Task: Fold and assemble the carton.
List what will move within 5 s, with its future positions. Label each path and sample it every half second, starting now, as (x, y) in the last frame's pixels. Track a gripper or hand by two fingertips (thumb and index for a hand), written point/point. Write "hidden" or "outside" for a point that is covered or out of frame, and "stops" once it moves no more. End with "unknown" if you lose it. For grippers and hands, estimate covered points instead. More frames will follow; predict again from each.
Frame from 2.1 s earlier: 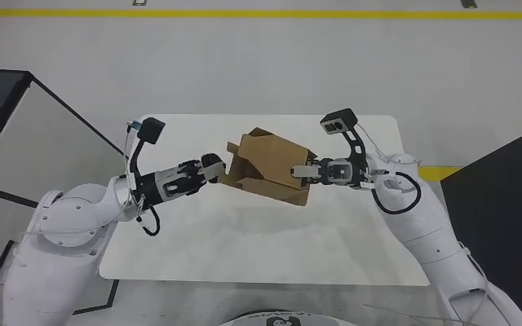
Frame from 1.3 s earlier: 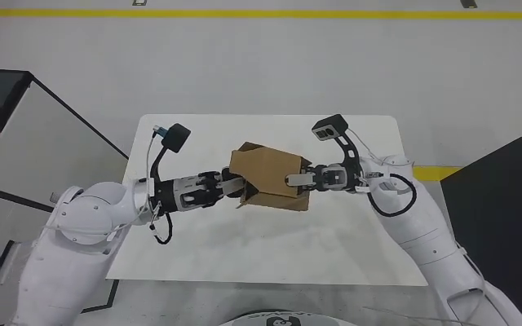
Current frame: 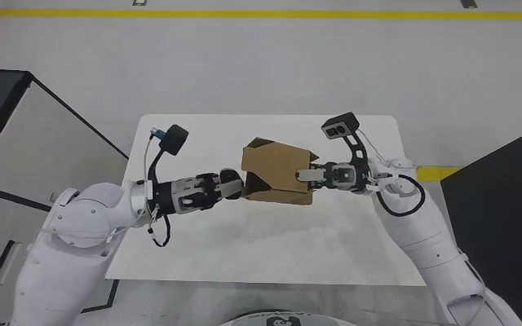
brown cardboard carton: (279, 171) (275, 179) (273, 181) (280, 174) (284, 169) (280, 172) (277, 175) (275, 176) (272, 177) stops
robot's left gripper: (245, 183)/(245, 183) (255, 189)/(255, 189) (261, 194)/(261, 194) (245, 177)/(245, 177) (247, 189)/(247, 190) (257, 193)/(257, 193) (260, 194)/(260, 195) (261, 193)/(261, 194) (254, 185)/(254, 186) (249, 180)/(249, 180) (259, 185)/(259, 186)
robot's right gripper: (293, 178)/(292, 178) (290, 182)/(289, 182) (286, 187)/(285, 187) (295, 177)/(295, 177) (300, 171)/(299, 171) (295, 177)/(294, 177) (294, 182)/(293, 182) (292, 176)/(291, 177) (285, 177)/(285, 177) stops

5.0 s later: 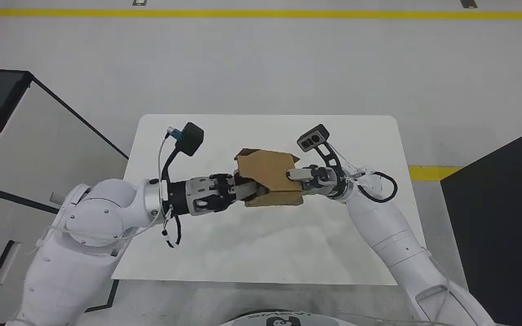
brown cardboard carton: (270, 178) (270, 179) (269, 178) (269, 177) (273, 173) (280, 165) (279, 167) (277, 175) stops
robot's left gripper: (259, 185)/(259, 186) (264, 188)/(264, 188) (255, 182)/(255, 182) (247, 179)/(247, 179) (236, 175)/(236, 175) (243, 180)/(243, 181) (260, 185)/(260, 185) (265, 187)/(265, 187) stops
robot's right gripper: (284, 179)/(283, 179) (284, 179)/(283, 179) (284, 179)/(283, 179) (284, 179)/(283, 179) (284, 179)/(283, 179) (298, 164)/(297, 164) (293, 173)/(293, 174) (291, 181)/(291, 181) stops

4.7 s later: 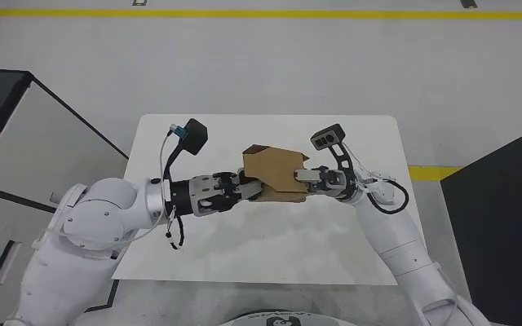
robot's left gripper: (264, 184)/(264, 184) (267, 187)/(267, 187) (265, 183)/(265, 184) (256, 172)/(256, 172) (236, 152)/(236, 152) (240, 155)/(241, 156) (257, 171)/(257, 171) (259, 173)/(259, 173) (260, 173)/(260, 173) (250, 167)/(250, 167) (245, 166)/(245, 166)

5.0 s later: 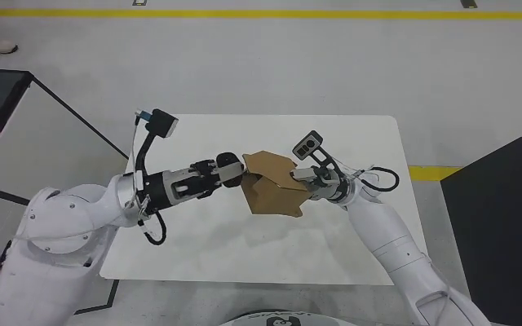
passerby's hand: outside (7, 18)/(12, 26) (69, 11)/(73, 20) (163, 13)/(162, 23) outside outside outside outside outside outside outside
robot's left gripper: (245, 166)/(245, 166) (234, 161)/(234, 161) (237, 163)/(237, 162) (244, 169)/(244, 169) (255, 173)/(255, 173) (259, 177)/(259, 177) (262, 184)/(262, 184) (265, 184)/(265, 184) (270, 183)/(270, 183) stops

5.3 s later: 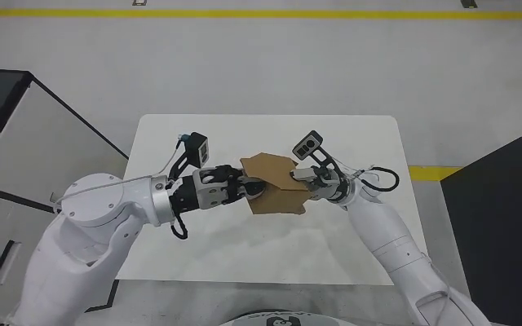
robot's left gripper: (266, 176)/(266, 176) (267, 176)/(267, 176) (268, 175)/(268, 175) (264, 173)/(264, 172) (230, 145)/(230, 145) (235, 154)/(235, 153) (258, 177)/(258, 176) (269, 184)/(269, 183) (276, 181)/(276, 181) (270, 176)/(270, 175) (270, 175)/(270, 175)

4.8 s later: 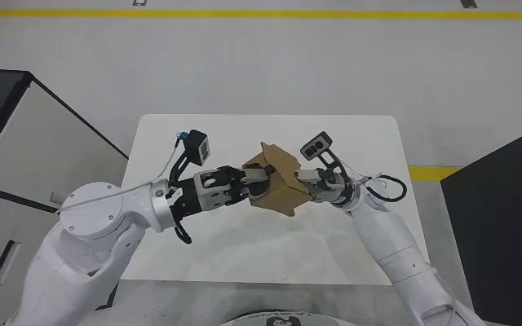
brown cardboard carton: (278, 179) (280, 179) (283, 180) (282, 181) (281, 180) (282, 178) (283, 177) (284, 175) stops
robot's left gripper: (269, 174)/(269, 174) (269, 174)/(269, 174) (259, 167)/(259, 167) (271, 171)/(271, 171) (275, 168)/(275, 168) (274, 165)/(274, 165) (241, 138)/(241, 138) (261, 145)/(261, 145) (262, 148)/(262, 148) (266, 159)/(266, 159) (262, 157)/(262, 156)
robot's right gripper: (291, 180)/(290, 180) (293, 178)/(292, 178) (295, 176)/(295, 176) (293, 179)/(292, 179) (292, 178)/(292, 178) (293, 176)/(293, 176) (298, 167)/(297, 167) (290, 172)/(289, 173) (300, 169)/(299, 170) stops

